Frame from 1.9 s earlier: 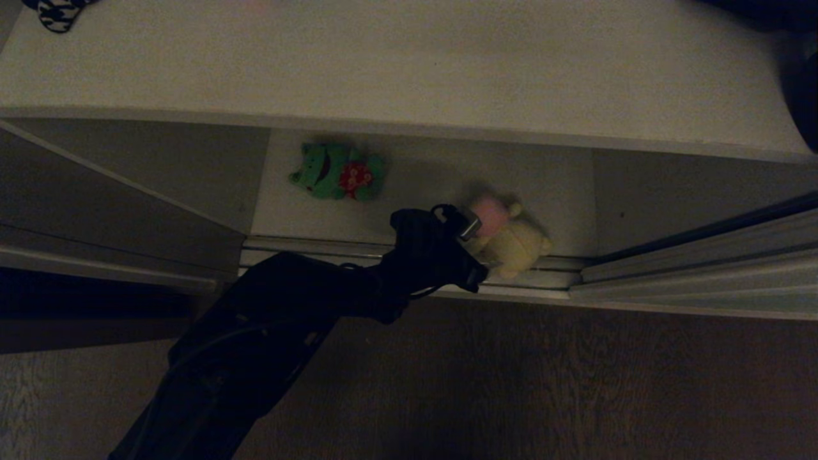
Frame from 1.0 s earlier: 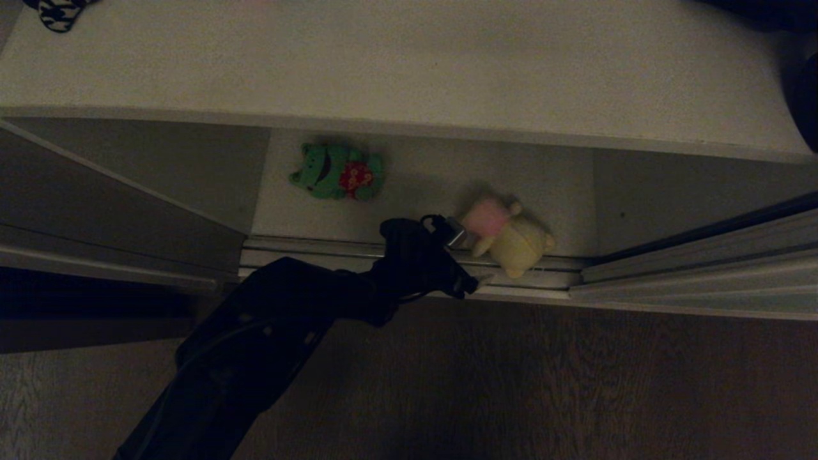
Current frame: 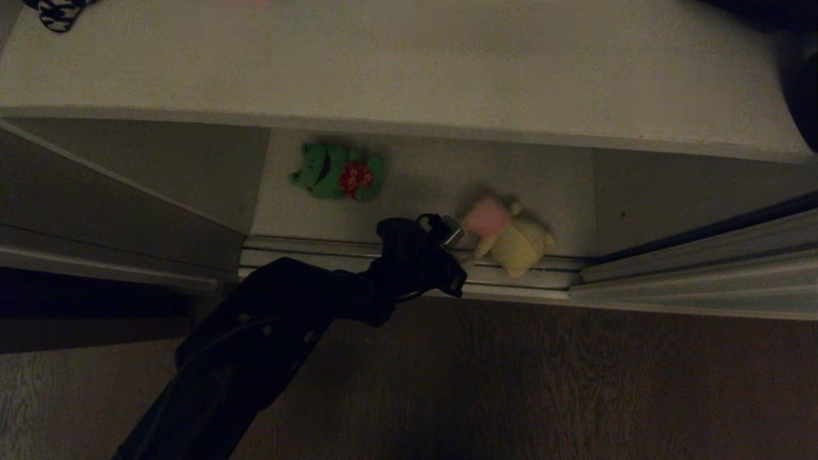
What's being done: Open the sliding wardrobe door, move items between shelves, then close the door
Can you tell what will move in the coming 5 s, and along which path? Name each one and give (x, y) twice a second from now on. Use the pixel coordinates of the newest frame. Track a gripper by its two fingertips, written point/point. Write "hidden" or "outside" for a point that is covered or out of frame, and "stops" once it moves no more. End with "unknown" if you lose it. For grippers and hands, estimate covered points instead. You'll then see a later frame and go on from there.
robot's left gripper: (472, 255)/(473, 256) (474, 233)/(474, 233) (472, 226)/(473, 226) (471, 236)/(472, 236) (475, 242)/(476, 242) (475, 244)/(475, 244) (465, 242)/(479, 251) (463, 238)/(493, 257) (465, 242)/(500, 265) (462, 241)/(499, 267) (469, 237)/(503, 270)

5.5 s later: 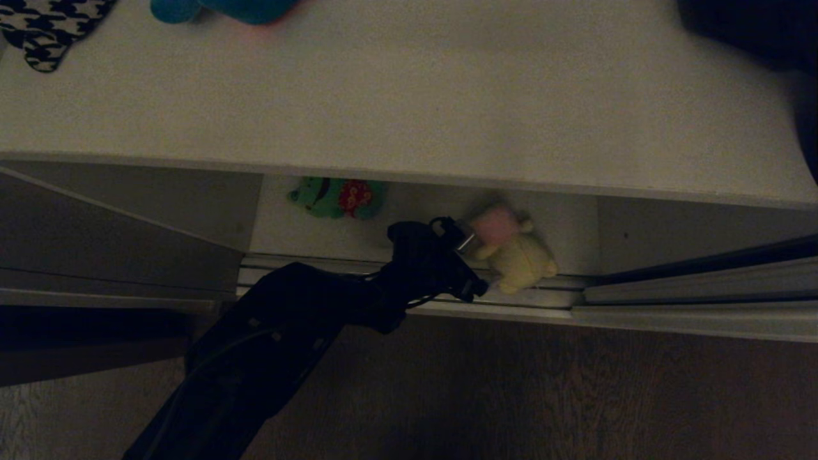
yellow and pink plush bear: (513, 247) (514, 248) (514, 247) (503, 232) (492, 224) (475, 226) (455, 223) (439, 223) (425, 216) (413, 219) (402, 238)
green plush frog with red heart: (336, 192) (336, 192) (336, 192) (336, 192) (336, 192) (336, 192) hidden hidden (339, 161) (341, 150) (344, 163)
robot's left gripper: (469, 241)/(502, 274) (471, 247)/(500, 276) (484, 260)/(486, 263) (482, 251)/(483, 252) (470, 234)/(471, 234) (457, 239)/(458, 239) (433, 232)/(434, 233) (413, 235)/(415, 236) (407, 230)/(408, 231) (391, 228)/(393, 229) (379, 243)/(381, 244)

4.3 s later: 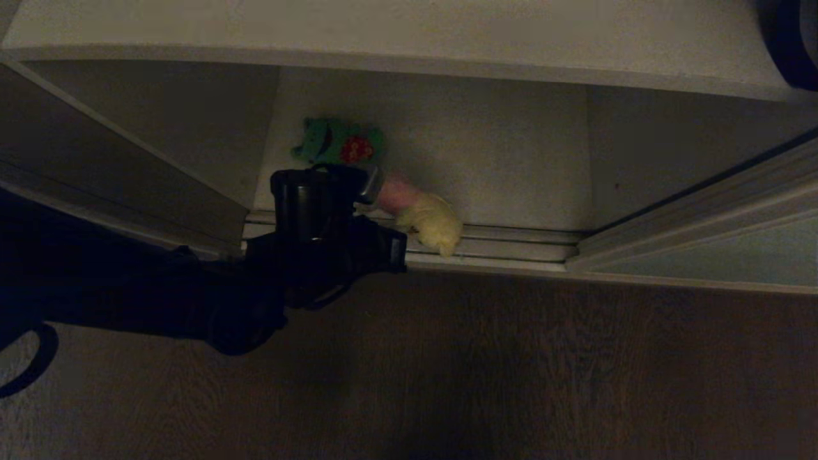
yellow and pink plush bear: (417, 212) (406, 231) (394, 250) (377, 265) (364, 291) (350, 288) (350, 207) (393, 121) (440, 93) (435, 129) (429, 131)
green plush frog with red heart: (340, 146) (343, 158) (346, 171) (352, 192) (358, 216) (363, 235) (364, 244) stops
robot's left gripper: (397, 225)/(398, 226) (383, 237)/(384, 238) (373, 257)/(374, 258) (353, 286)/(354, 287) (332, 298)/(334, 299) (309, 311)/(311, 313) (299, 221)/(301, 221) (360, 132)/(362, 133) (424, 103)/(426, 103) (422, 143)/(424, 143) (410, 131)/(414, 131)

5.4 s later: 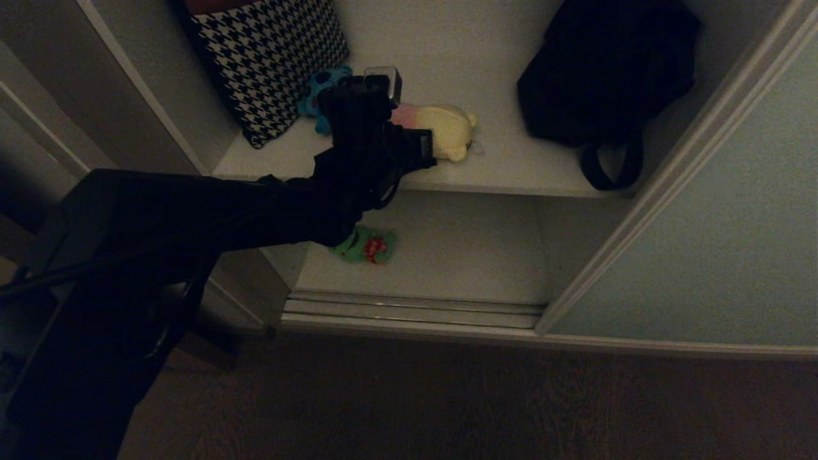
yellow and pink plush bear: (424, 133) (424, 133) (424, 133) (424, 133) (424, 133) (424, 133) (424, 133) (425, 131) (425, 115) (425, 78) (427, 32)
green plush frog with red heart: (364, 245) (364, 245) (364, 245) (364, 245) (364, 245) (364, 245) (364, 245) (364, 244) (362, 233) (358, 211) (352, 187)
robot's left gripper: (394, 126)/(426, 127) (363, 105)/(416, 105) (291, 149)/(310, 151) (164, 235)/(165, 235) (129, 369)/(130, 369) (152, 423)/(154, 423) (158, 431)/(159, 432) outside outside outside outside

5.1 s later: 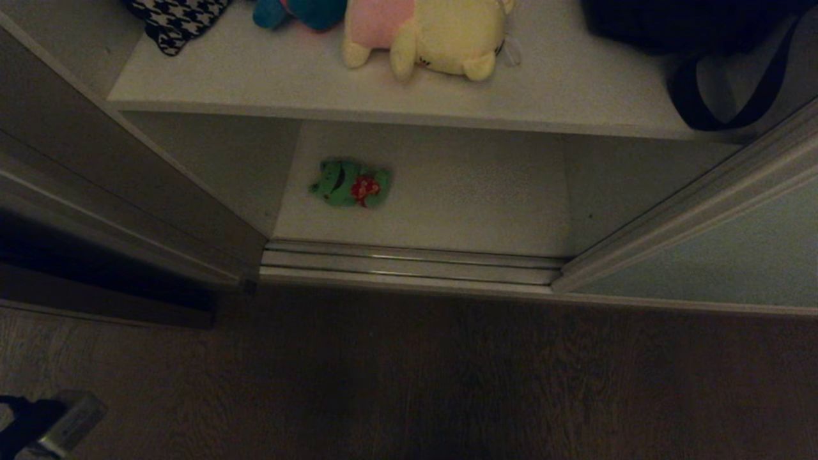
yellow and pink plush bear: (427, 26) (427, 22) (431, 62) (435, 95) (436, 102) stops
green plush frog with red heart: (351, 184) (351, 182) (348, 204) (348, 221) stops
robot's left gripper: outside outside outside outside (194, 457)/(195, 457) (234, 409)/(235, 409) (266, 354)/(274, 355) (279, 320)/(312, 326) (297, 287)/(336, 294) (308, 263)/(349, 268) (317, 257)/(357, 261)

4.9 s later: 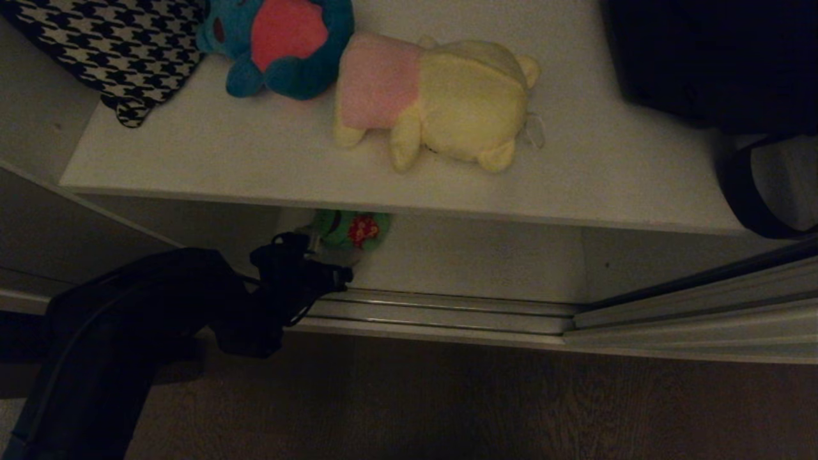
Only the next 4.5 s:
robot's left gripper: (316, 256)/(356, 260) (323, 249)/(363, 253) (328, 242)/(368, 246) (329, 242)/(368, 247) (329, 243)/(368, 247) (334, 239)/(360, 242) (347, 239)/(348, 239) (349, 250)/(349, 250) (344, 242)/(345, 242) (336, 240)/(359, 244)

